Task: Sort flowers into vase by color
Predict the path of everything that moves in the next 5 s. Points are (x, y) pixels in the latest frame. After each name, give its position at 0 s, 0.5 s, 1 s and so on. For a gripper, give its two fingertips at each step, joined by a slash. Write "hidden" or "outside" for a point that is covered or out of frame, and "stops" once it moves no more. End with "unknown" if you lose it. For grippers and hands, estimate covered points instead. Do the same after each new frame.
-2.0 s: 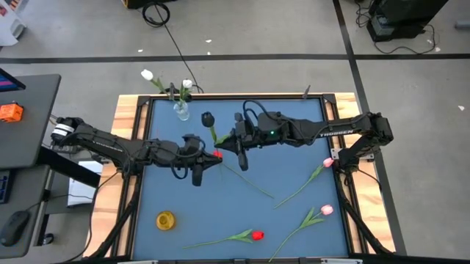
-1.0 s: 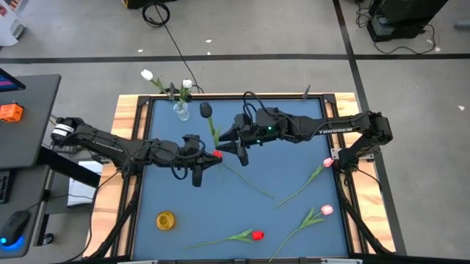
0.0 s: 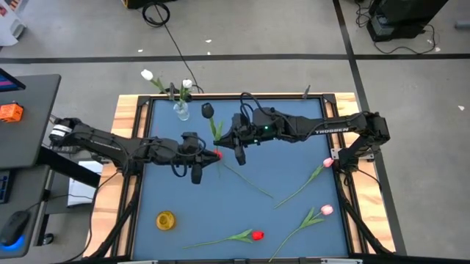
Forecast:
black tulip: (214, 134) (214, 135) (213, 135) (213, 134) (212, 134) (205, 140) (193, 141) (178, 131) (168, 120) (168, 107) (173, 94)
robot's left gripper: (219, 155)/(219, 158) (211, 149)/(213, 154) (205, 146)/(206, 151) (202, 145)/(202, 150) (196, 144)/(197, 149) (188, 142)/(188, 147) (174, 140)/(175, 145) (169, 134)/(171, 139) stops
robot's right gripper: (214, 143)/(214, 143) (214, 147)/(214, 147) (212, 142)/(212, 142) (211, 141)/(211, 141) (211, 140)/(211, 139) (204, 144)/(204, 144) (189, 147)/(189, 147) (175, 133)/(175, 132) (166, 123)/(166, 123) (169, 101)/(169, 101) (171, 96)/(171, 96)

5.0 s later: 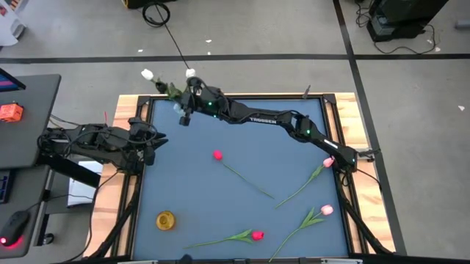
black tulip: (173, 94) (173, 92) (174, 93) (176, 95) (178, 98) (181, 101) (183, 106) (182, 111) (178, 121) (178, 123) (177, 118)
robot's right gripper: (171, 96)/(171, 96) (173, 93)/(173, 93) (173, 97)/(173, 97) (175, 101)/(175, 99) (176, 102)/(178, 98) (178, 105)/(180, 101) (181, 107)/(184, 100) (185, 108)/(191, 97) (192, 105)/(199, 93) (195, 115)/(201, 107) (185, 124)/(190, 121)

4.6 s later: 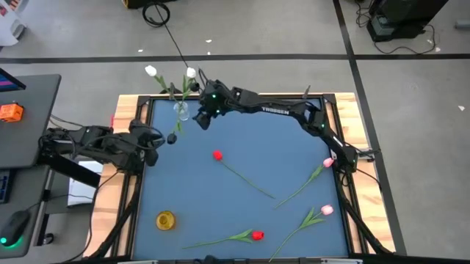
black tulip: (178, 123) (177, 117) (177, 110) (177, 106) (178, 104) stops
robot's left gripper: (162, 137)/(165, 141) (165, 135)/(168, 139) (165, 135)/(168, 139) (165, 135)/(168, 139) (165, 134)/(168, 138) (165, 134)/(168, 137) (164, 129)/(167, 132) (179, 133)/(182, 137) (200, 140)/(203, 145) (220, 153)/(223, 158) (226, 170)/(227, 175)
robot's right gripper: (193, 119)/(198, 112) (184, 127)/(188, 125) (174, 125)/(177, 126) (175, 103)/(178, 104) (175, 107)/(178, 109) (176, 114)/(179, 116) (190, 118)/(195, 117) (213, 119)/(219, 114) (238, 135)/(244, 130) (273, 171)/(278, 167) (307, 190)/(305, 182)

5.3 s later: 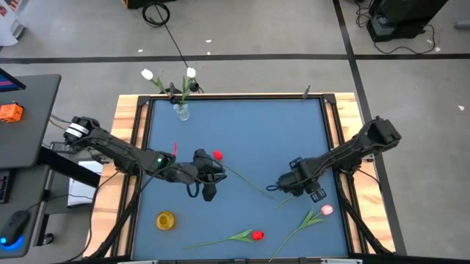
pink tulip: (307, 181) (307, 183) (307, 185) (281, 188) (248, 180) (241, 181) (239, 183) (230, 172) (221, 155) (218, 146) (217, 145)
red tulip with bare stem: (240, 174) (235, 168) (231, 162) stops
robot's left gripper: (224, 171)/(226, 176) (219, 175)/(221, 181) (215, 176)/(217, 182) (216, 174)/(216, 180) (225, 170)/(224, 177) (231, 164)/(230, 170) (232, 166)/(232, 167) (224, 169)/(224, 169) (220, 165)/(220, 165) stops
robot's right gripper: (310, 188)/(305, 181) (313, 184)/(309, 178) (309, 186)/(309, 185) (278, 191)/(278, 191) (243, 177)/(243, 177) (236, 177)/(236, 178) (233, 178)/(235, 179) (229, 146)/(230, 148) (236, 135)/(236, 129) (215, 156)/(215, 149) (212, 158)/(212, 154)

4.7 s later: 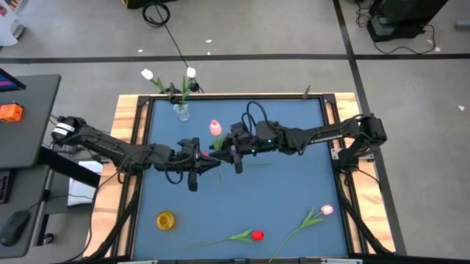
pink tulip: (217, 145) (217, 146) (217, 146) (217, 147) (218, 151) (210, 158) (166, 187) (156, 197) (146, 207) (139, 214) (142, 207)
robot's left gripper: (220, 163)/(220, 163) (220, 163)/(220, 163) (220, 164)/(220, 165) (219, 163)/(219, 169) (222, 159)/(221, 165) (219, 168)/(219, 168) (176, 196)/(176, 196) (141, 214)/(141, 214) (147, 217)/(147, 217) (148, 218)/(148, 218) (152, 213)/(152, 213)
robot's right gripper: (209, 156)/(209, 149) (213, 157)/(213, 152) (214, 155)/(214, 154) (214, 155)/(214, 155) (215, 161)/(215, 161) (215, 163)/(215, 159) (219, 151)/(223, 149) (224, 157)/(228, 156) (224, 165)/(227, 163) (216, 167)/(219, 164) (192, 195)/(193, 190)

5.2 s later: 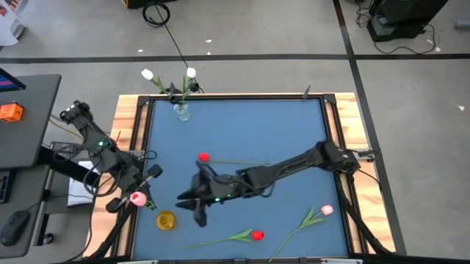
pink tulip: (145, 202) (151, 196) (154, 186) (157, 186) (159, 196) (159, 204) (160, 199) (166, 204) (170, 207) (172, 201) (173, 196)
robot's left gripper: (154, 209)/(154, 209) (159, 203)/(159, 203) (165, 197)/(164, 198) (154, 180)/(148, 188) (147, 166)/(141, 174) (151, 161)/(147, 169) (152, 158)/(148, 166) (152, 158)/(148, 166) (152, 158)/(148, 166) (153, 154)/(151, 161) (151, 152)/(151, 158)
robot's right gripper: (177, 206)/(178, 199) (160, 204)/(161, 196) (159, 199)/(159, 197) (155, 193)/(155, 193) (155, 208)/(155, 208) (157, 209)/(157, 208) (158, 206)/(158, 205) (160, 213)/(158, 209) (163, 220)/(158, 211) (158, 203)/(154, 189) (163, 170)/(164, 157)

